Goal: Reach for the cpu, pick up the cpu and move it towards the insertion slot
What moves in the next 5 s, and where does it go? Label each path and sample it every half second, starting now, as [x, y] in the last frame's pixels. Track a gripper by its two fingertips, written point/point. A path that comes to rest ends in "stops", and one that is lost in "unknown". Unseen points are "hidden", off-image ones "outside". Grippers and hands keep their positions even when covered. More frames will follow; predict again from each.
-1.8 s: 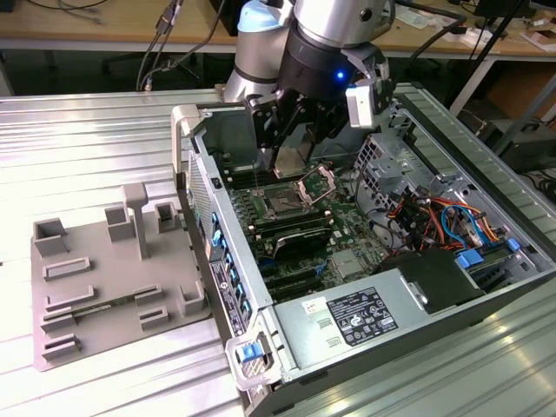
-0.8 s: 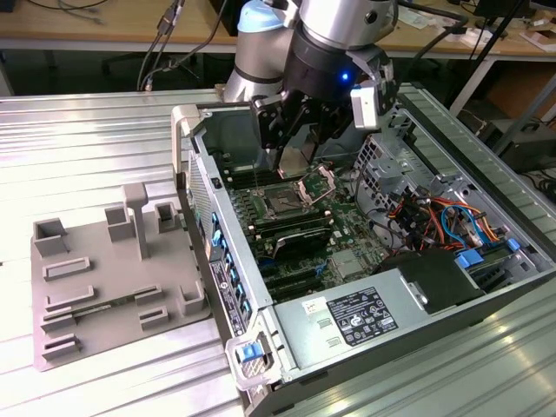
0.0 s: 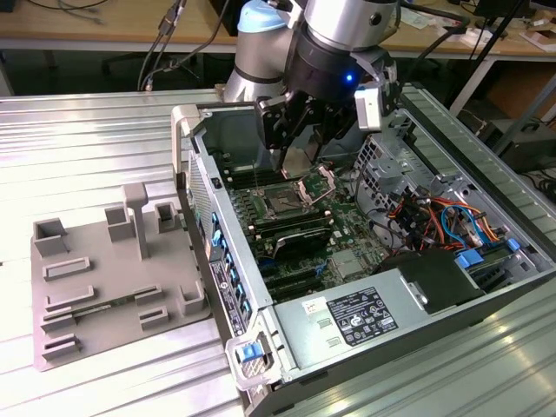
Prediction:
square silver CPU: [296, 162] [298, 162] [299, 162] [300, 162] [302, 162] [303, 162] [305, 163] [307, 163] [309, 163] stops
gripper: [306, 159]/[277, 164] [308, 160]/[279, 164] [310, 160]/[281, 165] [311, 160]/[283, 165] [312, 160]/[284, 165] [314, 160]/[285, 165] [316, 160]/[288, 165] [317, 160]/[289, 165] [318, 161]/[290, 166] stops

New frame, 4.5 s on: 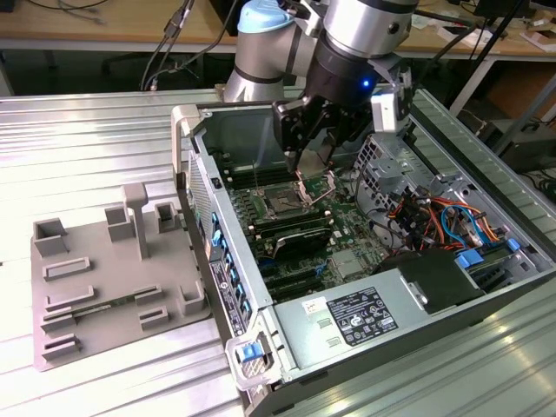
square silver CPU: [310, 163] [311, 163] [313, 164] [314, 164] [318, 165] [321, 166] [323, 167] stops
gripper: [320, 161]/[292, 166] [321, 161]/[294, 166] [322, 161]/[295, 166] [323, 161]/[296, 166] [325, 162]/[297, 167] [331, 165]/[305, 169] [333, 165]/[307, 169] stops

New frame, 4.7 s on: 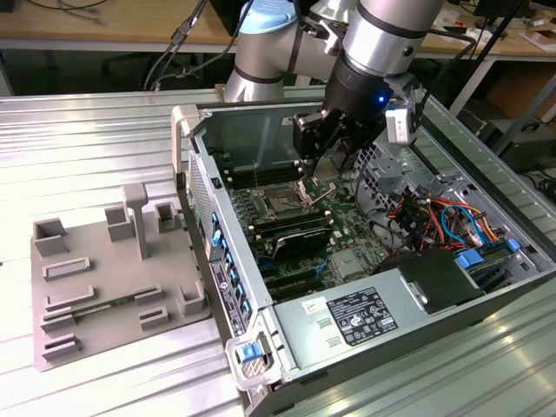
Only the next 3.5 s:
gripper: [334, 167]/[308, 172] [333, 168]/[308, 172] [334, 165]/[309, 170] [335, 163]/[310, 168] [335, 162]/[311, 166] [336, 160]/[311, 164] stops

